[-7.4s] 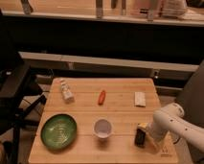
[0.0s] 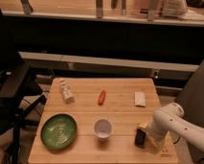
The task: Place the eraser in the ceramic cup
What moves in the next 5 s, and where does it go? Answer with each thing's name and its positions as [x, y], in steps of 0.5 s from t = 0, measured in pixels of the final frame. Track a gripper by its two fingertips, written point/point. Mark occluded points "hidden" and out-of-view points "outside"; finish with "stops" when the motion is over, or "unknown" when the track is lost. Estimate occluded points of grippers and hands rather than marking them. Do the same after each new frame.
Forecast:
black eraser: [140, 137] [140, 137] [140, 137] [139, 137] [137, 137] [134, 137] [132, 137] [130, 137] [127, 137] [125, 137] [122, 136]
robot's right gripper: [159, 150]/[141, 132] [159, 150]/[141, 132] [159, 150]/[141, 132] [155, 147]/[144, 136] [149, 142]/[148, 141] [142, 139]/[140, 138] [142, 136]/[141, 135] [138, 136]/[134, 133] [133, 133]/[131, 132] [130, 131]/[129, 130] [127, 129]/[126, 129]

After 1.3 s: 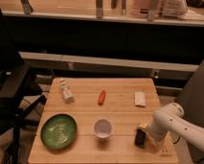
black eraser: [140, 137] [138, 137] [135, 137] [133, 137] [131, 137] [128, 137] [126, 137] [123, 137] [121, 136] [118, 136] [116, 136]
robot's right gripper: [157, 149]/[142, 134] [152, 144]/[148, 139] [143, 141]/[142, 140] [143, 136]/[141, 135] [138, 136]/[134, 134] [136, 133]/[135, 132] [132, 131]/[131, 130] [127, 130]/[126, 129] [124, 130]/[123, 129] [122, 129]/[121, 129] [121, 129]/[119, 129]

